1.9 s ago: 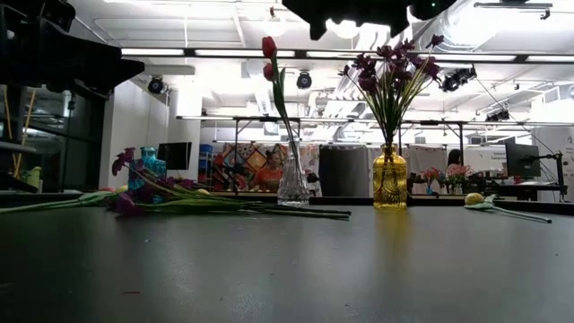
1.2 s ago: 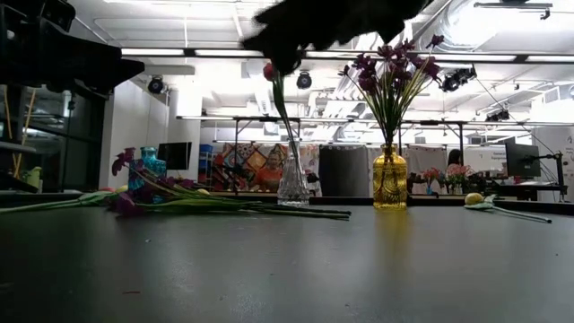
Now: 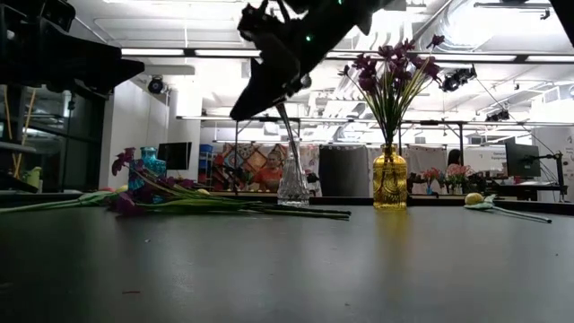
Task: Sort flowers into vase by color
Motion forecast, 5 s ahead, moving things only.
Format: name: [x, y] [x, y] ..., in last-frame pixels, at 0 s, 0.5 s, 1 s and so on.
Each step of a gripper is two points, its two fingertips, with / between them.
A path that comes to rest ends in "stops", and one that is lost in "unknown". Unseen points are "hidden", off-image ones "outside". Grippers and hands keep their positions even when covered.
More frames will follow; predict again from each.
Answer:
purple flower bunch: [193, 193] [193, 193] [194, 194] [195, 194] [193, 191] [190, 180] [256, 36] [281, 16] [316, 34] hidden hidden
right gripper: [231, 117]/[236, 118] [226, 175]/[232, 173] [217, 200]/[225, 196] [212, 196]/[221, 193] [218, 208]/[226, 205] [221, 194]/[226, 193] [264, 43]/[266, 39] [285, 26]/[288, 22] [325, 39]/[327, 35] [328, 22]/[332, 19] [332, 5]/[336, 3]

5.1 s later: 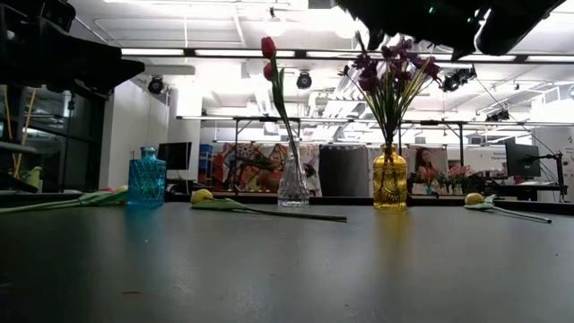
purple flower bunch: hidden hidden hidden hidden hidden hidden hidden hidden [229, 2] [244, 2] [253, 2]

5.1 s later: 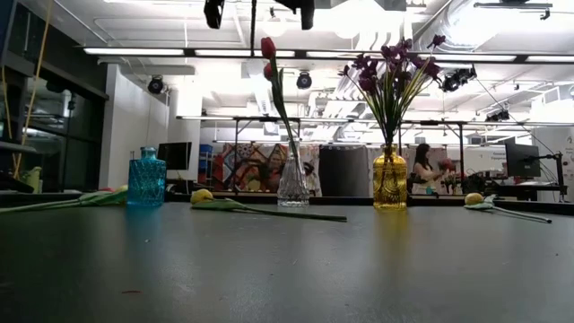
purple flower bunch: [254, 2] [254, 2] [257, 2] [263, 2] [318, 2] [342, 2] [346, 2] [346, 22] [345, 41] [350, 51] [368, 54]
left gripper: outside outside [257, 0]/[255, 0] outside [194, 14]/[182, 1] [178, 9]/[176, 7] [181, 15]/[179, 13] stops
right gripper: outside outside outside outside outside outside outside outside [333, 72]/[338, 70] [337, 72]/[342, 71] [359, 80]/[364, 78]

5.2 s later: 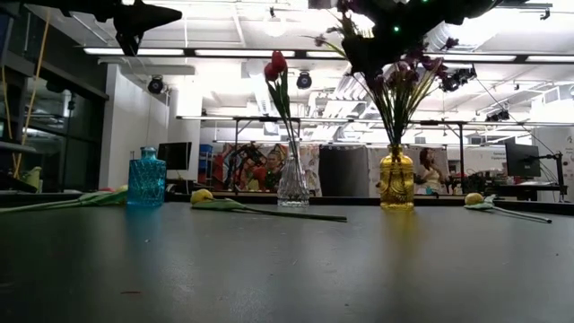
purple flower bunch: [375, 56] [383, 58] [392, 64] [402, 71] [400, 86] [392, 97] [386, 97] [377, 96] [372, 93] [374, 88] [382, 81]
purple flower bunch: [401, 99] [403, 99] [407, 99] [413, 99] [417, 100] [413, 100] [411, 100] [408, 99] [402, 99] [398, 97] [395, 95]
yellow glass vase: [396, 179] [398, 179] [403, 179] [410, 179] [411, 178] [401, 178] [396, 178] [391, 178] [385, 178] [385, 178] [390, 178]
left gripper: [182, 16]/[180, 13] [182, 18]/[177, 3] stops
right gripper: [368, 83]/[372, 81] [376, 86]/[381, 84] [385, 90]/[390, 88] [395, 95]/[399, 94] [400, 118]/[404, 118] [399, 139]/[404, 139] [396, 137]/[401, 137] [390, 136]/[395, 136] [382, 138]/[388, 138] [374, 105]/[387, 107] [363, 57]/[387, 58]

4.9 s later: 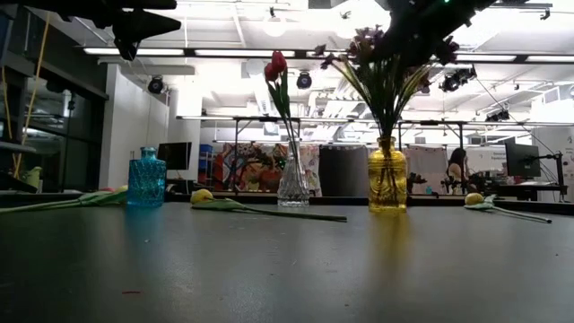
purple flower bunch: [379, 84] [395, 68] stops
yellow glass vase: [387, 178] [401, 178] stops
left gripper: [181, 25]/[177, 4] [181, 25]/[177, 4] [181, 25]/[177, 5] [181, 26]/[177, 6] [182, 26]/[179, 5] [185, 24]/[182, 2] [192, 39]/[192, 17] [214, 119]/[232, 104] [77, 134]/[100, 134] [88, 161]/[106, 162] [90, 179]/[104, 177]
right gripper: [366, 62]/[389, 66] [352, 38]/[378, 22] [377, 40]/[395, 19] [403, 42]/[412, 16] [419, 43]/[422, 14] outside outside [459, 0]/[466, 0] [442, 4]/[447, 0] [420, 32]/[426, 5] [404, 43]/[402, 17]

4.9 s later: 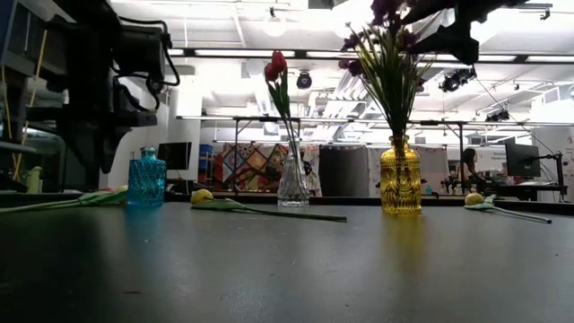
blue glass vase: [147, 179] [147, 179] [147, 179] [147, 179] [147, 179] [147, 179] [146, 179] [157, 179] [172, 179] stops
yellow tulip: [76, 200] [76, 200] [76, 200] [76, 200] [76, 201] [77, 198] [78, 191] [90, 149] [108, 106] [88, 180] [84, 202]
left gripper: [91, 174]/[107, 173] [82, 196]/[93, 194] [82, 196]/[93, 194] [79, 200]/[93, 199] [76, 203]/[93, 203] [74, 201]/[91, 202] [76, 193]/[86, 192] [89, 150]/[94, 146] [102, 102]/[107, 97] [107, 58]/[112, 54] [95, 117]/[104, 113]
right gripper: [406, 51]/[402, 22] [397, 9]/[404, 0] outside outside outside [406, 48]/[390, 18] [406, 48]/[390, 18] [402, 53]/[387, 21] [399, 55]/[384, 24] [398, 55]/[383, 24] [392, 60]/[382, 25]

